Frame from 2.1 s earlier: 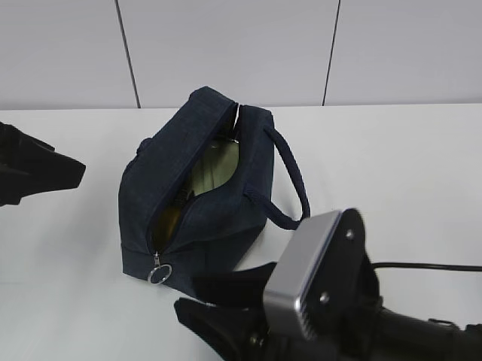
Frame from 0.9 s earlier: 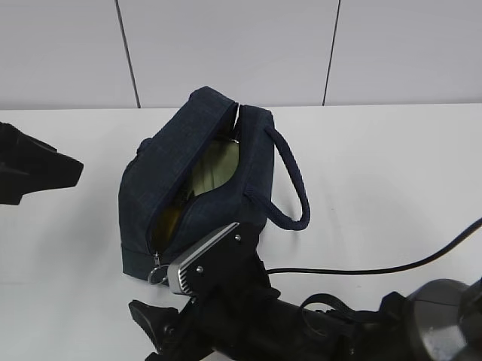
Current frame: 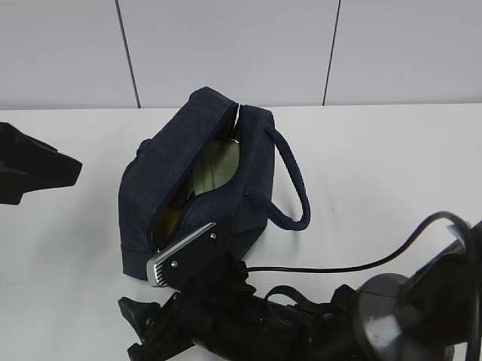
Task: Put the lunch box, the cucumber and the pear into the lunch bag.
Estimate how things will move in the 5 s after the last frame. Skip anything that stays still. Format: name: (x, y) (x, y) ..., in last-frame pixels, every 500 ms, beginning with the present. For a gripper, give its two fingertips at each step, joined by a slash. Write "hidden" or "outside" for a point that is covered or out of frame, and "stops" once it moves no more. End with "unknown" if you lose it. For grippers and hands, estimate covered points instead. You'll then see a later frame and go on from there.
robot's left gripper: (59, 164)/(76, 173) (59, 164)/(76, 173) (59, 164)/(76, 173) (60, 164)/(75, 172) (60, 164)/(75, 172) (60, 164)/(75, 172) (61, 176)/(76, 185) (81, 196)/(95, 205) (117, 235)/(126, 251) (118, 226)/(127, 239) (137, 233)/(140, 235)
robot's right gripper: (125, 307)/(167, 275) (127, 307)/(169, 274) (148, 290)/(160, 279) (162, 279)/(162, 279) (164, 286)/(164, 286) (140, 261)/(140, 261) (134, 242)/(134, 242) (148, 209)/(148, 209) (151, 207)/(151, 207) stops

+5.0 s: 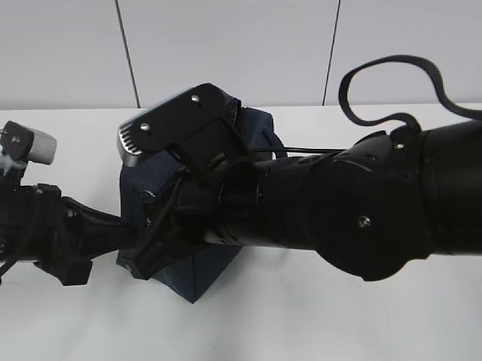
robot's left gripper: (136, 231)/(140, 235) (139, 236)/(139, 236) (139, 236)/(139, 236) (138, 238)/(138, 238) (137, 239)/(137, 239) (135, 242)/(136, 244) (114, 216)/(132, 233) (41, 194)/(67, 202) (1, 239)/(24, 244) outside outside
robot's right gripper: (152, 209)/(152, 209) (148, 195)/(148, 195) (209, 125)/(209, 125) (238, 75)/(238, 75) (254, 108)/(254, 108) (249, 110)/(259, 125) (222, 31)/(243, 53) (303, 110)/(333, 107) (398, 165)/(439, 160) outside outside

